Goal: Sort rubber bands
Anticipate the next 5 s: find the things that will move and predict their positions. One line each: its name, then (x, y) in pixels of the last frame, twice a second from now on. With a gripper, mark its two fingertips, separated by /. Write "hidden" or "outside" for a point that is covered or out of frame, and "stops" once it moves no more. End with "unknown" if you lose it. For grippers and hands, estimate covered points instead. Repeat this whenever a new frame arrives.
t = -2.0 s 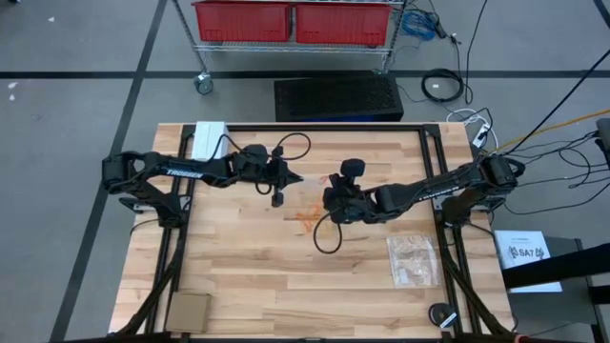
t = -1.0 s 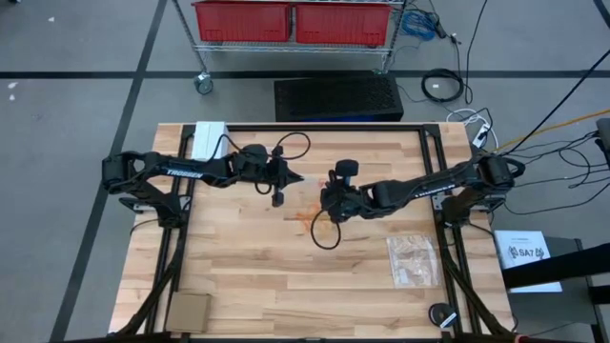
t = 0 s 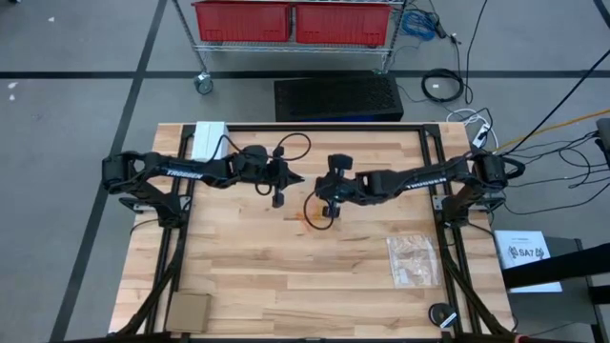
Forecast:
clear zip bag: (322, 187) (321, 187) (320, 187) (318, 187) (317, 186) (318, 186) (318, 186) (320, 185) (323, 185) (321, 179) (315, 171)
robot's left gripper: (304, 180)/(304, 180) (304, 180)/(304, 180) (302, 180)/(302, 180) (301, 176)/(301, 176) (302, 177)/(302, 177) (302, 178)/(302, 178) (302, 175)/(302, 175) (303, 178)/(303, 178) (307, 180)/(307, 180) (303, 168)/(303, 168) (300, 165)/(300, 165)
robot's right gripper: (320, 183)/(321, 180) (316, 187)/(319, 174) (317, 220)/(319, 208) (325, 218)/(327, 207) (344, 206)/(348, 197) (339, 197)/(343, 190) (334, 188)/(334, 188) (337, 182)/(337, 182) (339, 183)/(339, 183) (337, 199)/(341, 190) (321, 226)/(322, 215)

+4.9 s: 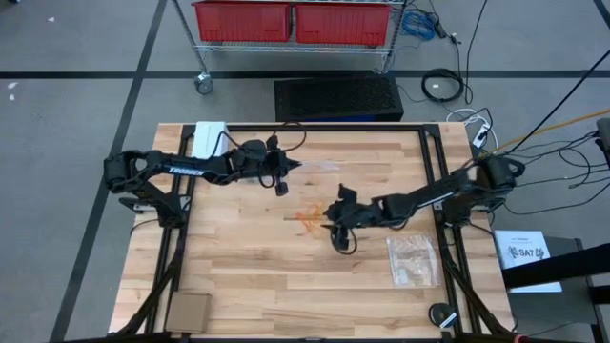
clear zip bag: (315, 171) (315, 171) (315, 172) (316, 174) (318, 177) (319, 179) (319, 179) (318, 178) (314, 178) (308, 177) (303, 177)
orange rubber band: (314, 214) (314, 215) (314, 212) (318, 197) (319, 180) (320, 178) hidden hidden (314, 177) (310, 178) (307, 179)
robot's left gripper: (301, 165)/(301, 165) (301, 166)/(301, 166) (300, 166)/(300, 166) (300, 168)/(300, 168) (302, 172)/(302, 172) (302, 173)/(302, 173) (303, 175)/(303, 175) (302, 174)/(302, 174) (296, 170)/(296, 170) (290, 168)/(290, 168) (277, 165)/(277, 165)
robot's right gripper: (322, 224)/(323, 214) (315, 226)/(316, 216) (314, 215)/(314, 215) (318, 186)/(318, 186) (323, 171)/(323, 171) (324, 172)/(324, 172) (322, 178)/(322, 178) (317, 180)/(320, 172) (307, 218)/(310, 207) (309, 219)/(313, 206) (320, 210)/(325, 198)

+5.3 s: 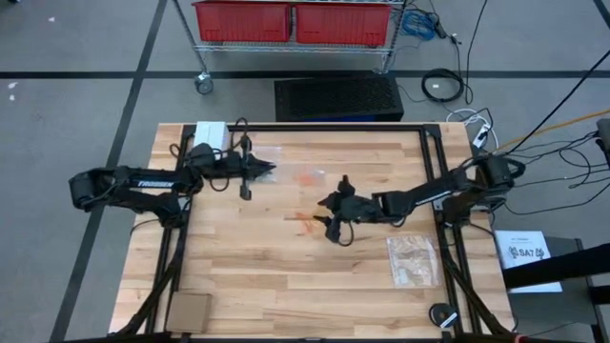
orange rubber band: (302, 222) hidden hidden (289, 201) (288, 183) (287, 167) (288, 163) (290, 167) (293, 173) stops
robot's right gripper: (314, 216)/(318, 203) (297, 220)/(302, 208) (298, 217)/(299, 213) (290, 209)/(290, 209) (285, 171)/(285, 171) (286, 158)/(286, 158) (286, 152)/(286, 152) (291, 160)/(291, 160) (293, 167)/(293, 166) (291, 176)/(295, 165) (321, 186)/(322, 185)

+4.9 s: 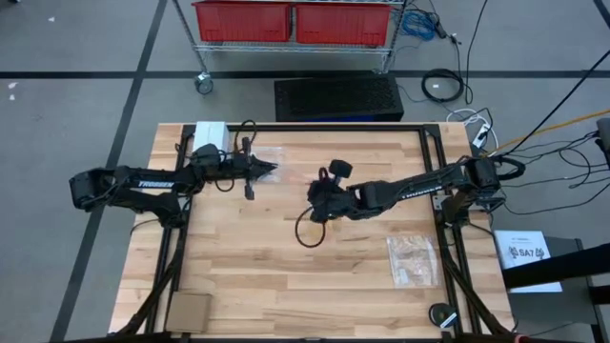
clear zip bag: (299, 175) (293, 172) (297, 177) (309, 182) (312, 184) (315, 188) (317, 192) (317, 192) (316, 194) (316, 198) (316, 201)
orange rubber band: (298, 177) (292, 176) (296, 178) (307, 179) (309, 181) (308, 185) (308, 189) (309, 192) (307, 194) (308, 197) (310, 200)
orange rubber band: (299, 177) (294, 176) (298, 178) (309, 178) (310, 180) (311, 184) (311, 188) (312, 191) (309, 192) (309, 195) (310, 198)
orange rubber band: (295, 176) (289, 176) (293, 178) (304, 179) (306, 181) (305, 186) (305, 191) (306, 194) (305, 196) (307, 200) (309, 204)
robot's left gripper: (277, 165)/(277, 165) (276, 159)/(276, 159) (285, 178)/(285, 178) (300, 185)/(300, 185) (301, 186)/(301, 186) (305, 193)/(305, 193) (310, 199)/(310, 199) (311, 202)/(311, 202) (311, 203)/(311, 203) (317, 210)/(317, 213) (317, 198)/(319, 210)
robot's right gripper: (315, 183)/(315, 182) (331, 194)/(331, 194) (323, 198)/(323, 198) (319, 197)/(319, 197) (326, 199)/(326, 199) (323, 189)/(324, 192) (323, 195)/(326, 201) (323, 191)/(324, 198) (324, 187)/(326, 191) (325, 185)/(325, 185) (322, 181)/(322, 181)

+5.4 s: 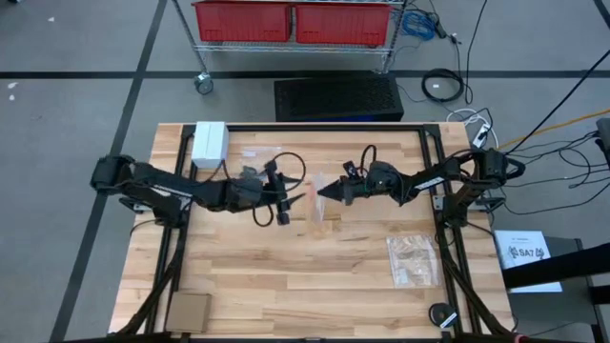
clear zip bag: (316, 204) (313, 215) (306, 222) (308, 221) (305, 220) (307, 210) (307, 184) (297, 175) stops
orange rubber band: (311, 202) (305, 212) (295, 219) (295, 219) (291, 220) (298, 213) (297, 193) (287, 179) stops
orange rubber band: (311, 200) (305, 211) (295, 217) (294, 217) (290, 218) (297, 212) (297, 192) (287, 178) stops
orange rubber band: (311, 207) (305, 215) (296, 222) (295, 223) (293, 223) (299, 214) (298, 194) (288, 180) stops
robot's left gripper: (303, 181)/(306, 194) (300, 183)/(299, 195) (299, 194)/(295, 204) (301, 199)/(297, 207) (300, 203)/(300, 204) (303, 192)/(302, 192) (303, 171)/(303, 171) (294, 168)/(294, 168) stops
robot's right gripper: (318, 191)/(318, 191) (310, 212)/(310, 212) (306, 216)/(306, 216) (311, 214)/(311, 214) (313, 214)/(313, 214) (324, 191)/(325, 188) (331, 155)/(331, 154) (314, 173)/(314, 172) (300, 178)/(302, 168) (299, 171)/(301, 166) (299, 171)/(300, 167)

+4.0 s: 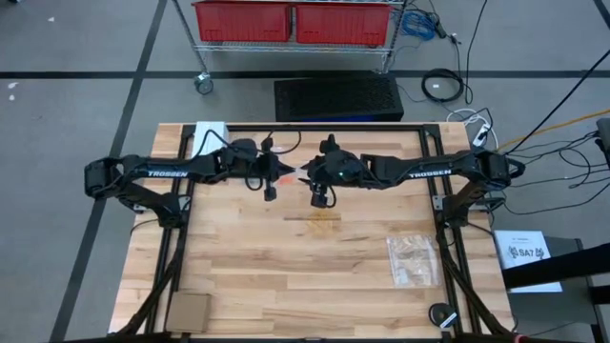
clear zip bag: (296, 177) (297, 178) (297, 178) (297, 179) (297, 179) (297, 178) (298, 177) (303, 174) (308, 171) stops
orange rubber band: (285, 180) (287, 181) (289, 181) (287, 183) (286, 184) (287, 183) (289, 181) (296, 180) (305, 180) (310, 179) (310, 180)
orange rubber band: (285, 179) (287, 180) (289, 180) (287, 182) (286, 183) (287, 182) (289, 180) (296, 179) (305, 179) (310, 178) (310, 179)
orange rubber band: (286, 181) (288, 182) (290, 182) (288, 184) (287, 185) (288, 184) (290, 182) (297, 182) (305, 181) stops
robot's left gripper: (294, 170)/(294, 170) (295, 169)/(295, 169) (297, 171)/(297, 171) (296, 170)/(296, 170) (296, 169)/(296, 169) (294, 167)/(294, 167) (294, 167)/(294, 167) (294, 167)/(294, 167) (309, 162)/(309, 162) (301, 148)/(303, 153) (288, 141)/(292, 149)
robot's right gripper: (300, 178)/(302, 168) (299, 171)/(301, 166) (299, 171)/(300, 167) (302, 169)/(302, 169) (311, 171)/(311, 171) (323, 173)/(323, 173) (329, 172)/(330, 170) (333, 174)/(337, 164) (356, 169)/(356, 168) (350, 167)/(350, 167) (352, 185)/(352, 185)

